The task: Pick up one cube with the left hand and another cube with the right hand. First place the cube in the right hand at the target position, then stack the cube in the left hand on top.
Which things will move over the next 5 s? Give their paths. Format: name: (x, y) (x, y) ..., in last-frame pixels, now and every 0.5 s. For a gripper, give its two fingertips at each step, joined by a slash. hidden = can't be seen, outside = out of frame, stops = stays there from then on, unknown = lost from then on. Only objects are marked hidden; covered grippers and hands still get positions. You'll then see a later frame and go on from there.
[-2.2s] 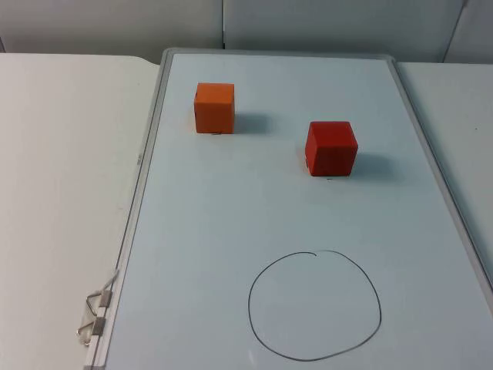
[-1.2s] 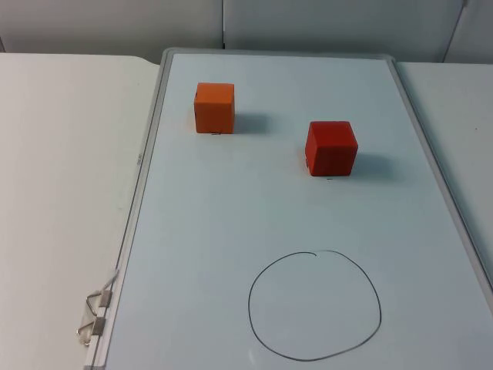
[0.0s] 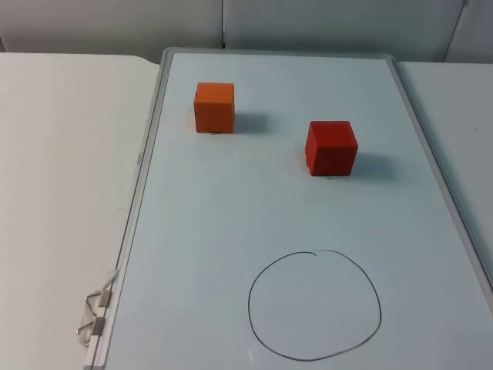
orange cube: (214, 108) (214, 108) (214, 108) (214, 106) (214, 95) (215, 84) (198, 71) (116, 47) (33, 23) hidden hidden
robot's left gripper: outside (186, 13)/(251, 9) (185, 89)/(245, 88) (196, 97)/(253, 97) (197, 106)/(253, 107) (209, 104)/(240, 106) outside outside outside outside outside

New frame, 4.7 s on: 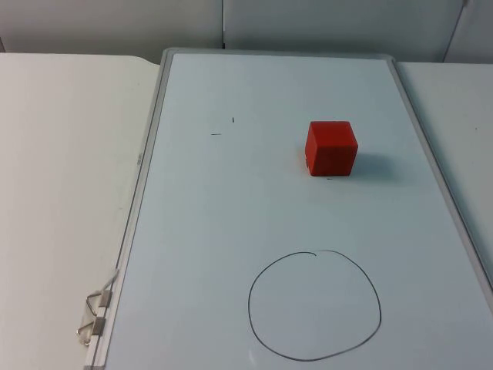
red cube: (331, 148) (331, 148) (331, 148) (331, 148) (331, 148) (336, 147) (357, 99) (376, 27) hidden hidden (490, 147)
robot's right gripper: outside outside outside (315, 99)/(385, 102) (299, 129)/(363, 131) (303, 151)/(355, 152) (330, 133)/(366, 130) outside outside outside outside

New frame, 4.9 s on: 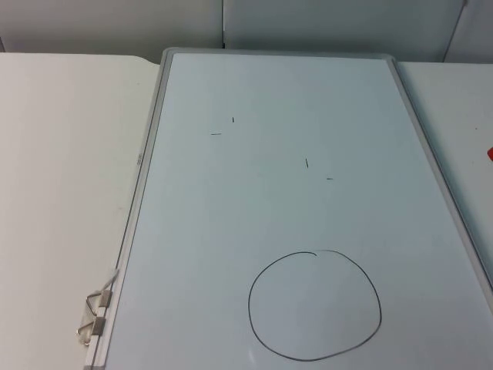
red cube: (491, 153) (481, 120) (318, 237) (315, 262) (311, 288) (316, 293) (320, 295) stops
robot's left gripper: outside outside outside outside outside outside outside outside outside outside outside/(37, 101)
robot's right gripper: outside outside (301, 253)/(340, 226) (277, 290)/(313, 265) (287, 305)/(324, 282) (294, 309)/(330, 284) (296, 316)/(333, 292) (296, 318)/(336, 291) (274, 179)/(354, 146) outside outside

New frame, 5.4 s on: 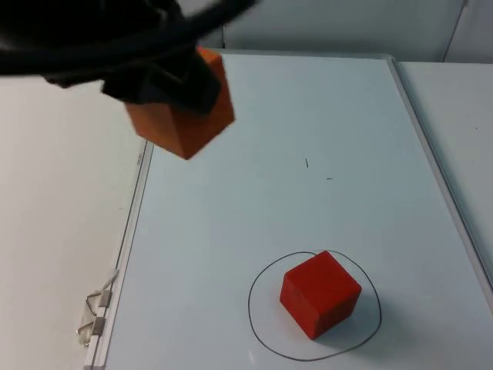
orange cube: (179, 99) (231, 150) (284, 201) (325, 242) (323, 247) (321, 252) (319, 257) (318, 261) stops
robot's left gripper: (161, 79)/(206, 95) (274, 175)/(317, 202) (296, 205)/(337, 233) (319, 224)/(360, 257) (315, 234)/(353, 267) (314, 238)/(353, 269) (314, 238)/(353, 269) (308, 233)/(361, 275) (335, 93)/(409, 131) outside outside

